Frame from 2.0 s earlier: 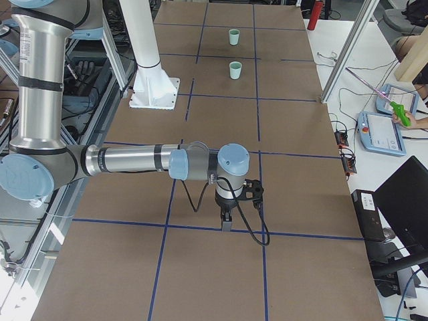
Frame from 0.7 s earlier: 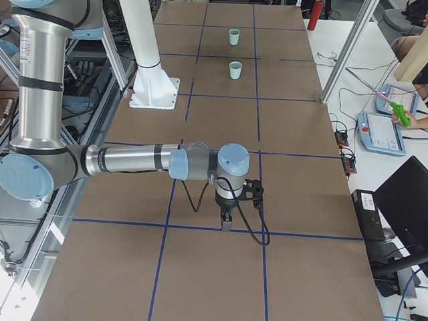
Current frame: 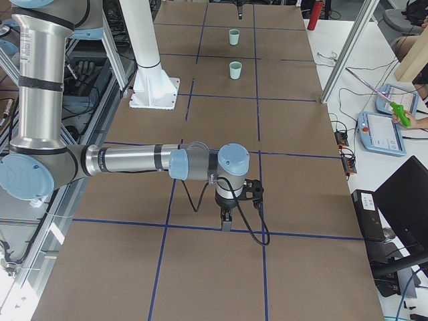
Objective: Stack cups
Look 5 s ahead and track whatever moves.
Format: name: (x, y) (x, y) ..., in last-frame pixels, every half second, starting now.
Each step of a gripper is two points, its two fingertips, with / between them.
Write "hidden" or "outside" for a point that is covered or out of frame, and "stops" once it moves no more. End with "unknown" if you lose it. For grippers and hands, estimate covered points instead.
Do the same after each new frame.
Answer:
pale green cup: (234, 37) (234, 37) (234, 35) (234, 34) (235, 32) (237, 21) (238, 30) (238, 41) (239, 52) (238, 55) (238, 60)
robot's left gripper: (237, 17)/(238, 22) (233, 27)/(234, 32) (231, 32)/(231, 37) (231, 36)/(231, 38) (232, 31)/(232, 32) (233, 20)/(233, 20) (238, 22)/(238, 22) (233, 42)/(234, 42) (235, 51)/(235, 51) (234, 55)/(234, 55) (234, 57)/(234, 57)

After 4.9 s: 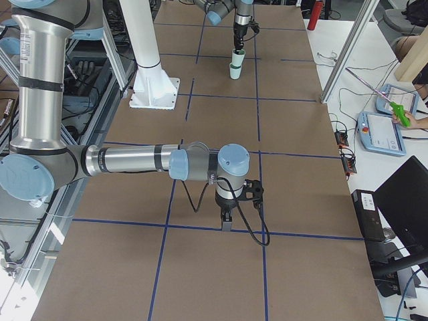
pale green cup: (238, 58) (237, 63) (235, 68) stops
robot's left gripper: (234, 57)/(234, 57) (235, 57)/(235, 58) (234, 52)/(237, 57) (245, 32)/(249, 37) (253, 12)/(253, 19) outside/(256, 1) outside outside stops

